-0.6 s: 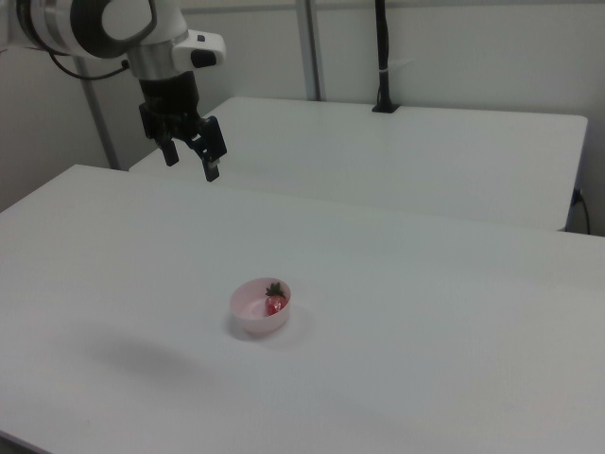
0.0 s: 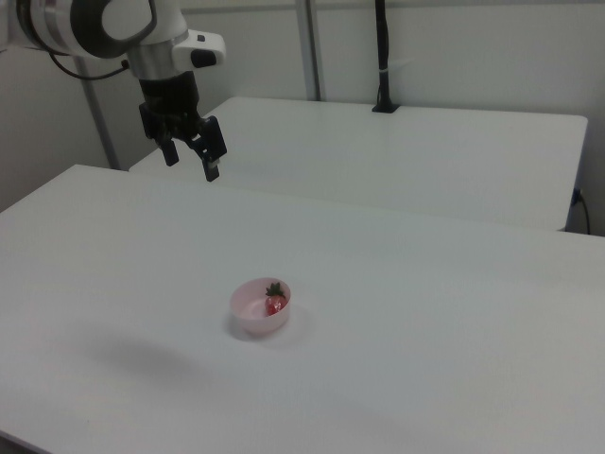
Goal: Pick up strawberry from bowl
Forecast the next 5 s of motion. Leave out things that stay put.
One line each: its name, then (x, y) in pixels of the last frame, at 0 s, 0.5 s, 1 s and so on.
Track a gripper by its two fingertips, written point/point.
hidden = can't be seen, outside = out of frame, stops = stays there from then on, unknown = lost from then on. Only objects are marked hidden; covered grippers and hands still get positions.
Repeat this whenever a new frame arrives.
gripper: (213, 178)/(177, 164) (215, 178)/(177, 165) (258, 222)/(211, 223) (289, 266)/(247, 267) (289, 290)/(253, 289) (284, 304)/(251, 301) (285, 313)/(257, 310) (282, 310)/(262, 307) (280, 296)/(259, 294) (282, 313)/(257, 308) (278, 313)/(263, 310)

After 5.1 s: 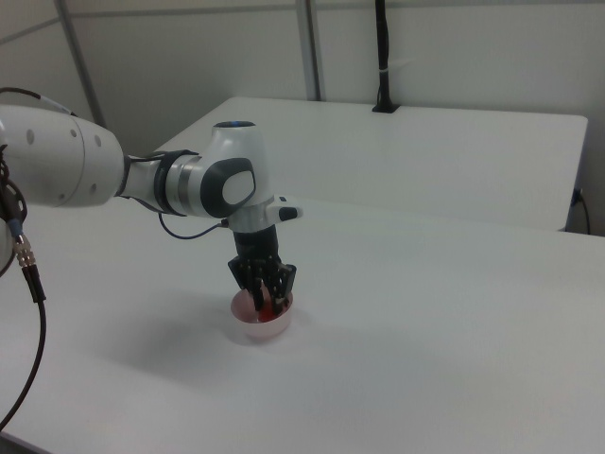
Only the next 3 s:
red strawberry: (268, 308) (266, 287) (289, 292) (336, 320) (354, 331) (360, 335) (361, 336)
gripper: (278, 313)/(263, 309) (275, 290)/(259, 287) (285, 281)/(269, 277) (342, 318)/(325, 314) (366, 342)/(350, 338) (384, 318)/(342, 308) (330, 240)/(291, 224)

